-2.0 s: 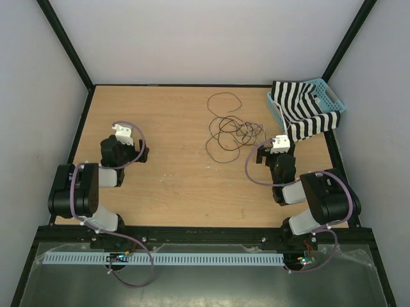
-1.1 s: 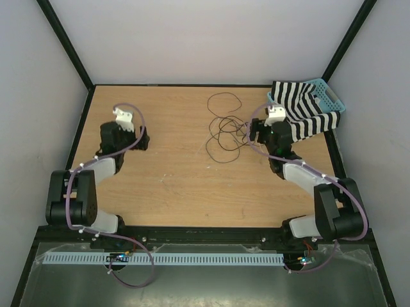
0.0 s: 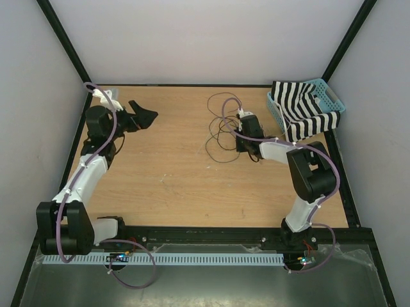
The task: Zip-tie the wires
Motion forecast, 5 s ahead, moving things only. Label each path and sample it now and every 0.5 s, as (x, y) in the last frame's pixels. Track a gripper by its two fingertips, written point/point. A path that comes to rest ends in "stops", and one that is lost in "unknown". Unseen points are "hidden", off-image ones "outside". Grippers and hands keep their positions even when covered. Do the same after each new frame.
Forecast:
gray wire: (227, 143) (226, 125) (227, 97) (227, 84) (227, 80) (228, 81) (230, 88) (233, 92) (232, 95) (231, 102) (222, 119)
robot's left gripper: (140, 115)/(156, 112) (148, 107)/(158, 103) (156, 106)/(166, 108) (167, 125)/(179, 125) (204, 135)/(216, 142) (208, 134)/(219, 142) (208, 139)/(217, 138) (207, 146)/(216, 140) (210, 151)/(220, 142) (212, 147)/(222, 137) (198, 149)/(211, 139)
robot's right gripper: (238, 145)/(238, 145) (233, 112)/(233, 112) (236, 19)/(236, 19) outside outside (244, 13)/(244, 13) (241, 25)/(241, 25) (244, 28)/(244, 28) (242, 29)/(242, 29) (239, 41)/(239, 41) (233, 58)/(233, 58)

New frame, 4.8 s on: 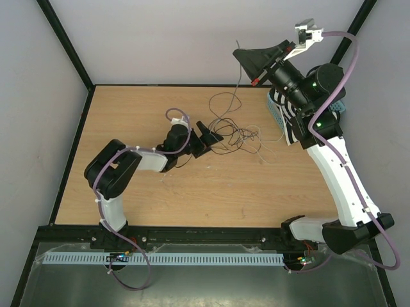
gray wire: (229, 109) (209, 138) (200, 154) (204, 160) (208, 162) (210, 165) (214, 168) (219, 170) (219, 168) (219, 168) (218, 171)
robot's left gripper: (210, 148)/(221, 138) (169, 144)/(184, 135) (151, 155)/(170, 149) (166, 157)/(185, 157) (177, 162)/(190, 165) (179, 166)/(185, 168) (173, 165)/(174, 165) (158, 169)/(158, 169) (152, 170)/(153, 170) (153, 168)/(153, 168) (155, 166)/(156, 166)
robot's right gripper: (237, 49)/(237, 49) (212, 84)/(212, 84) (203, 107)/(203, 107) (212, 114)/(212, 114) (215, 117)/(215, 117) (219, 121)/(219, 121) (254, 126)/(254, 126) (291, 157)/(291, 157) (297, 163)/(297, 163) (296, 160)/(296, 160) (289, 157)/(295, 159)

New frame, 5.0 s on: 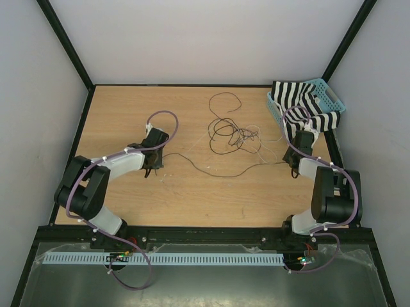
gray wire: (218, 171) (215, 170) (209, 169) (206, 169) (206, 169) (204, 167) stops
gray wire: (240, 135) (240, 135) (240, 135) (240, 135) (240, 135) (242, 120) (247, 90) (252, 81) (253, 84) (253, 86) (251, 96)
robot's left gripper: (155, 166)/(156, 166) (152, 166)/(164, 166) (144, 153)/(166, 153) (143, 140)/(166, 140) (145, 141)/(168, 142) (147, 140)/(170, 142) (151, 131)/(173, 135) (183, 101)/(200, 109) (227, 92)/(238, 103) (240, 83)/(247, 91) (250, 88)/(251, 88)
robot's right gripper: (288, 156)/(294, 159) (278, 142)/(290, 147) (268, 130)/(279, 133) (248, 133)/(256, 135) (244, 137)/(250, 139) (246, 113)/(246, 113) (251, 71)/(251, 71) (255, 56)/(255, 56) (256, 58)/(256, 58) (256, 60)/(256, 60) (262, 66)/(262, 66)

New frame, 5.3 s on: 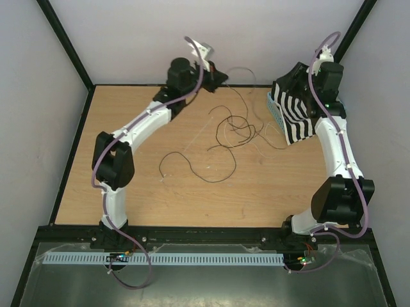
gray wire: (250, 104) (236, 44) (222, 54) (222, 93) (231, 105) (235, 107) (200, 102) (181, 142) (192, 158) (195, 160) (195, 161)
robot's left gripper: (228, 76)/(228, 77) (224, 30)/(225, 30) (217, 36)/(218, 36) (221, 76)/(221, 76) (228, 91)/(228, 91) (226, 93)/(226, 93) (178, 105)/(178, 105) (145, 141)/(152, 139) (125, 149)/(148, 142) (158, 134)/(176, 135) (161, 166)/(172, 157)
robot's right gripper: (277, 80)/(287, 83) (267, 92)/(282, 95) (241, 110)/(254, 106) (228, 131)/(239, 125) (223, 130)/(232, 123) (225, 126)/(225, 126) (215, 118)/(215, 118) (206, 154)/(206, 154) (207, 158)/(207, 158) (211, 157)/(211, 157) (214, 157)/(214, 157)

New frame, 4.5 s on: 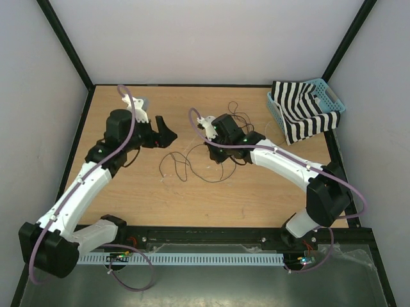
gray wire: (195, 161) (195, 161) (195, 161) (197, 161) (203, 160) (206, 160) (205, 164) (203, 167) stops
robot's left gripper: (158, 134)/(176, 135) (161, 168)/(172, 158) (167, 168)/(174, 154) (181, 164)/(182, 161) (176, 159)/(176, 158) (166, 167)/(166, 167) (158, 177)/(159, 178) (161, 178)/(161, 179) (157, 180)/(163, 181) (149, 174)/(169, 176) (152, 171)/(169, 173)
robot's right gripper: (211, 157)/(211, 157) (214, 157)/(214, 157) (214, 158)/(214, 158) (214, 157)/(214, 157) (231, 155)/(231, 155) (246, 154)/(246, 154) (249, 158)/(249, 158) (248, 165)/(251, 163) (239, 166)/(250, 161) (231, 160)/(247, 152) (224, 159)/(241, 152)

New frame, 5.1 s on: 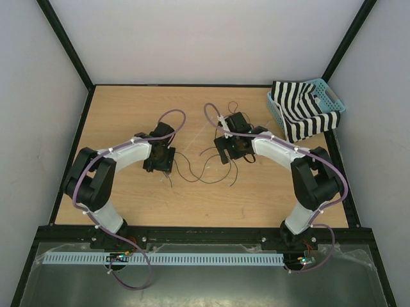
gray wire: (200, 167) (200, 167) (200, 168) (205, 164) (207, 164) (209, 164) (210, 166) stops
gray wire: (204, 169) (202, 169) (199, 166) (204, 160) (206, 158) (207, 158) (209, 160) (210, 162) stops
robot's left gripper: (153, 171)/(168, 172) (162, 168)/(162, 168) (156, 170)/(156, 170) (154, 171)/(155, 171) (156, 171)/(156, 171) (158, 171)/(159, 171) (167, 172)/(168, 172) stops
robot's right gripper: (223, 161)/(239, 154) (223, 165)/(238, 158) (233, 163)/(237, 162) (253, 159)/(253, 159) (260, 158)/(260, 158) (263, 158)/(263, 158) (260, 159)/(265, 158) (250, 160)/(264, 157) (233, 159)/(247, 155) (210, 160)/(223, 155) (211, 163)/(226, 158)

